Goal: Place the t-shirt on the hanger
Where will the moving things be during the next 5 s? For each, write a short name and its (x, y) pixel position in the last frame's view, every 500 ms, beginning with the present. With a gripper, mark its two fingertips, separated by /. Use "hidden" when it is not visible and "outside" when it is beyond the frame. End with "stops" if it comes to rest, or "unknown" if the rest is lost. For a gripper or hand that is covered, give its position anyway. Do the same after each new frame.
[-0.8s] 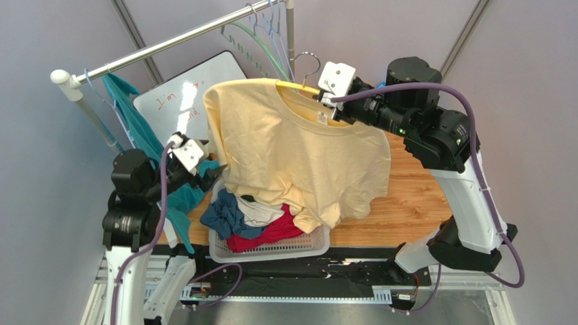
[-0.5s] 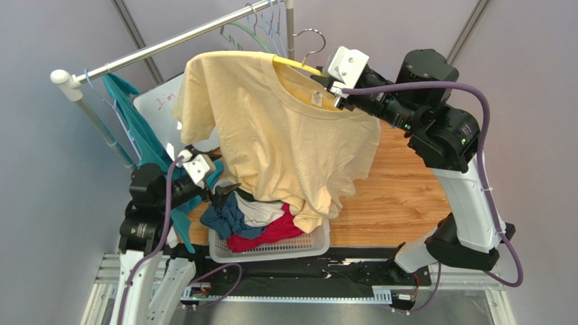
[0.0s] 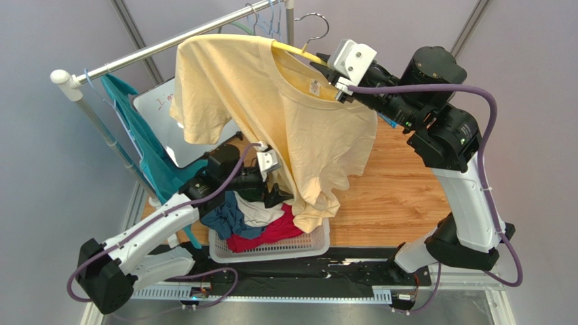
pale yellow t-shirt: (280, 124) (285, 124) (255, 92) (249, 130) (235, 131) (221, 131) (215, 129) (216, 128) (218, 133) (209, 131) (202, 132)
yellow hanger: (290, 57) (289, 58) (278, 52) (253, 86) (232, 89) (216, 90) (212, 85) (214, 83) (209, 91) (198, 84) (185, 86)
robot's left gripper: (287, 170)/(294, 196) (311, 175)/(311, 175) (228, 97)/(228, 97) (225, 140)/(235, 144) (222, 141)/(235, 151) (254, 126)/(264, 132) (258, 118)/(264, 121) (259, 119)/(259, 119) (255, 121)/(255, 121) (245, 106)/(245, 106) (217, 86)/(217, 86)
robot's right gripper: (315, 57)/(316, 57) (313, 59)/(313, 59) (304, 55)/(305, 55) (268, 86)/(268, 86) (253, 79)/(253, 78) (231, 94)/(231, 94) (230, 92)/(231, 91) (230, 90)/(230, 90) (213, 99)/(226, 88) (227, 84)/(261, 61) (256, 83)/(290, 59)

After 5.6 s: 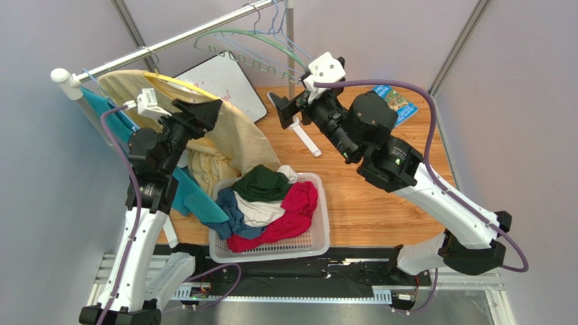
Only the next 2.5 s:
robot's left gripper: (206, 106)/(219, 100) (210, 145)/(233, 154) (202, 154)/(223, 176) (191, 169)/(212, 194) (164, 155)/(196, 174) (203, 163)/(224, 186)
robot's right gripper: (271, 93)/(305, 70) (306, 126)/(336, 100) (341, 155)/(369, 138) (348, 176)/(373, 162) (346, 179)/(371, 164) (345, 179)/(369, 164)

